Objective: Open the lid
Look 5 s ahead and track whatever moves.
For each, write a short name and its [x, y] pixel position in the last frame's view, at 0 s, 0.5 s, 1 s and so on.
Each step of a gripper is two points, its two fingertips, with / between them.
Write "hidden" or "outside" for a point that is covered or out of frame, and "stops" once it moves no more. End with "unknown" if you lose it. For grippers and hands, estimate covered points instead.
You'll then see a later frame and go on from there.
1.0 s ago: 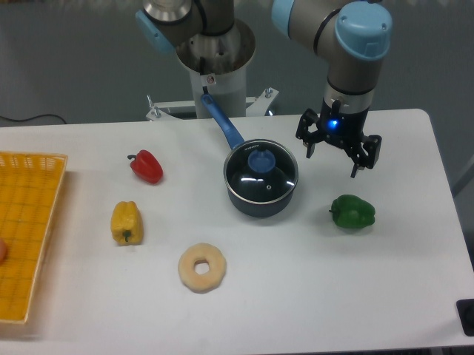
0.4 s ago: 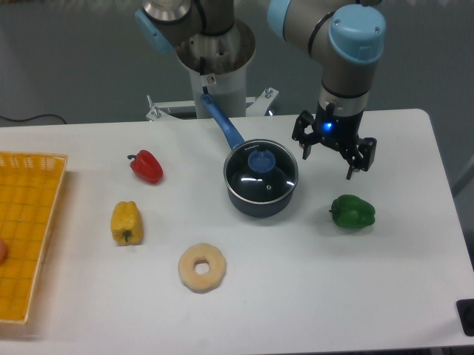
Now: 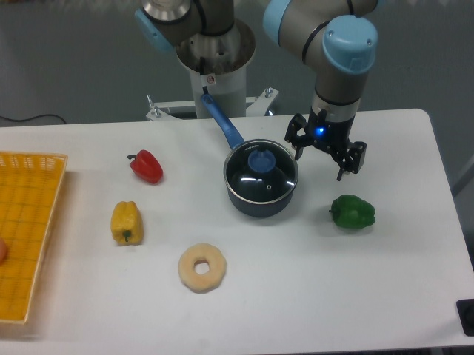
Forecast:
gripper: [338, 176]/[299, 158] [332, 178]/[294, 161] [311, 176]/[274, 160] [295, 172]/[260, 156] [295, 170]/[260, 154] [282, 168]/[248, 152] [278, 167]/[244, 150] [278, 168]/[245, 152] [277, 170]/[251, 157] [275, 169]/[256, 160] [278, 165]/[259, 156]

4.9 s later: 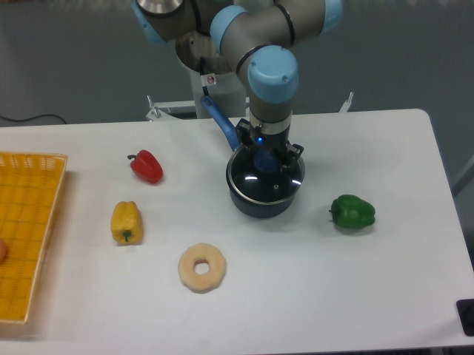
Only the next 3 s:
glass lid with blue knob: [267, 172] [280, 185] [294, 201] [304, 214] [308, 222] [312, 231] [314, 235]
gripper: [277, 166]/[258, 156] [288, 174]/[268, 164] [306, 193]/[285, 183] [323, 210]/[301, 201] [333, 223]/[310, 215] [330, 225]/[307, 218] unknown

